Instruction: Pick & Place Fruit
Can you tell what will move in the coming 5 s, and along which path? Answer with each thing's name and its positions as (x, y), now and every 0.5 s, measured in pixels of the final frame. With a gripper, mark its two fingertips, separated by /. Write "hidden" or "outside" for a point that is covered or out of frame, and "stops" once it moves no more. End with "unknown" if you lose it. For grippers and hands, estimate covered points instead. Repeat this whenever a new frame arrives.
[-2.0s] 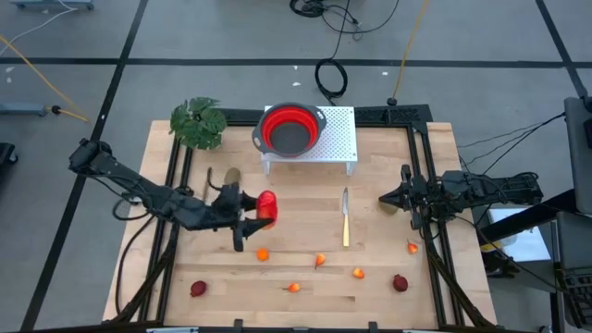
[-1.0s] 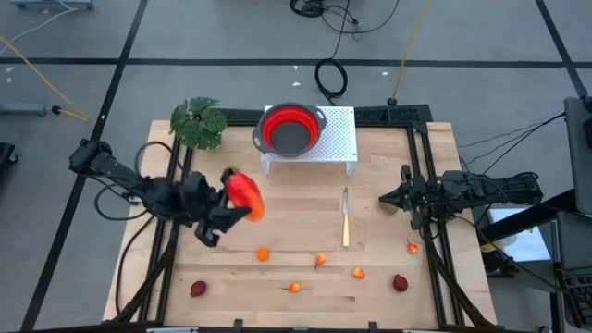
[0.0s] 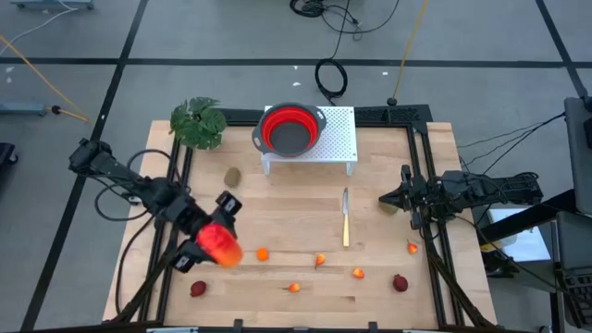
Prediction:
red-orange mango: (219, 244) (250, 243) (268, 217) (275, 190) (273, 159) (283, 134) (287, 129) (288, 127) (289, 126) (290, 128) (290, 131)
robot's left gripper: (234, 241)/(217, 262) (262, 243)/(248, 260) (274, 214)/(275, 224) (280, 186)/(283, 194) (274, 154)/(281, 163) (282, 128)/(291, 137) (288, 117)/(297, 126) (288, 117)/(297, 125) (290, 122)/(299, 131) (292, 130)/(300, 139) (292, 133)/(300, 142)

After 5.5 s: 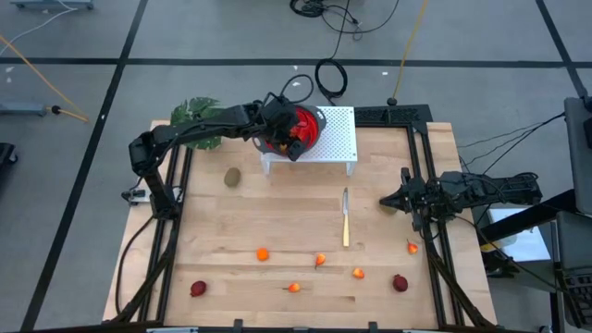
robot's left gripper: (292, 134)/(301, 144) (291, 131)/(302, 143) (284, 117)/(294, 129) (276, 141)/(280, 146) (277, 178)/(277, 180) (275, 192)/(275, 192) (255, 215)/(256, 216) (230, 208)/(230, 209) (231, 199)/(233, 200) (227, 204)/(232, 206) (216, 186)/(230, 190)

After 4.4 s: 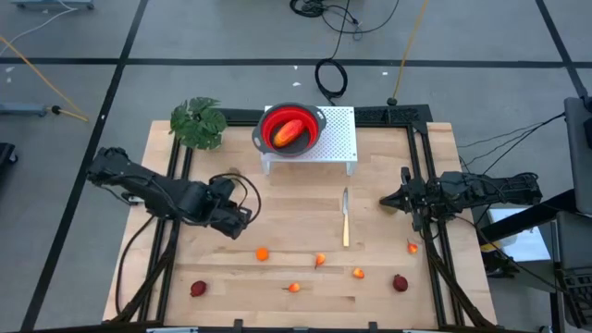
brown kiwi: (232, 177) (232, 177) hidden hidden hidden hidden hidden hidden hidden (238, 190) (242, 187)
robot's left gripper: (226, 205)/(231, 207) (217, 190)/(229, 193) (216, 179)/(234, 184) (221, 175)/(238, 181) (225, 175)/(241, 180) (226, 176)/(242, 181) (227, 176)/(240, 180) (229, 176)/(238, 180) (229, 185)/(238, 188) (240, 195)/(247, 198) (259, 189)/(258, 198)

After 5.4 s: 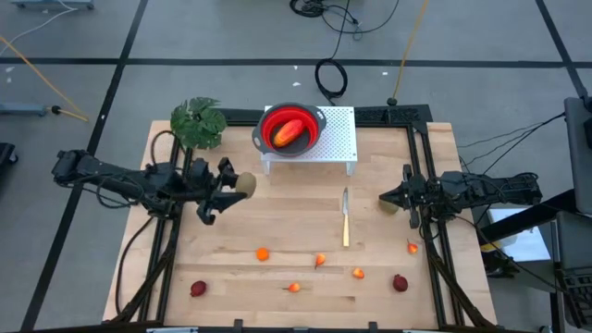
brown kiwi: (245, 185) (225, 193) (217, 196) (223, 162) (230, 147) (237, 149) (246, 164) (243, 165) (256, 153) (269, 141) (287, 127)
robot's left gripper: (251, 181)/(246, 194) (228, 188)/(220, 206) (224, 189)/(218, 208) (226, 158)/(219, 171) (239, 145)/(234, 146) (243, 149)/(240, 150) (249, 162)/(252, 168) (244, 162)/(250, 169) (246, 147)/(256, 157) (269, 136)/(277, 147) (285, 123)/(292, 133)

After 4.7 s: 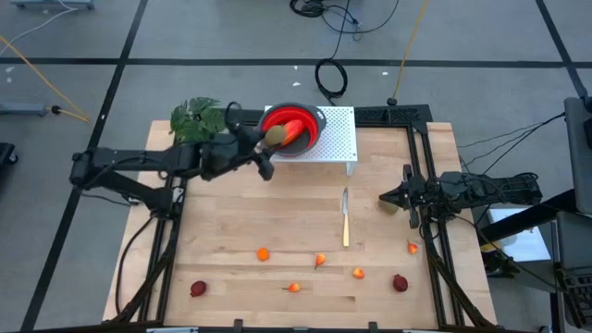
brown kiwi: (275, 136) (291, 128) (302, 130) (299, 135) (296, 133) (296, 133) (297, 135) (297, 139) stops
robot's left gripper: (273, 131)/(282, 142) (292, 120)/(300, 130) (299, 127)/(305, 137) (293, 133)/(300, 143) (293, 133)/(299, 142) (293, 132)/(300, 142) (293, 133)/(299, 142) (292, 128)/(301, 143) (281, 119)/(290, 131) (284, 129)/(286, 132) (291, 147)/(291, 147)

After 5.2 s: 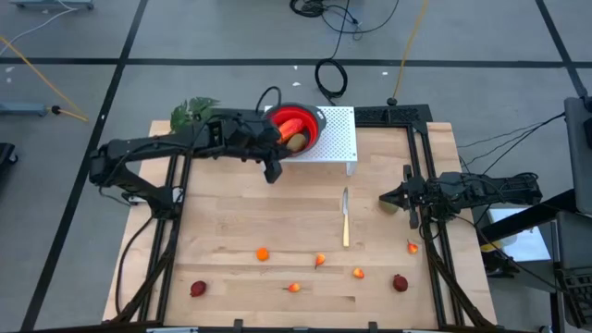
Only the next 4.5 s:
robot's left gripper: (292, 153)/(292, 153) (287, 163)/(287, 163) (256, 172)/(256, 172) (234, 177)/(234, 177) (224, 179)/(224, 179) (218, 178)/(218, 178) (223, 181)/(223, 182) stops
robot's right gripper: (379, 198)/(379, 198) (379, 199)/(379, 199) (372, 200)/(372, 200) (368, 204)/(368, 204) (370, 202)/(370, 202) (374, 206)/(374, 206) (383, 214)/(383, 214) (389, 214)/(389, 214) (389, 212)/(389, 209) (389, 213)/(394, 198)

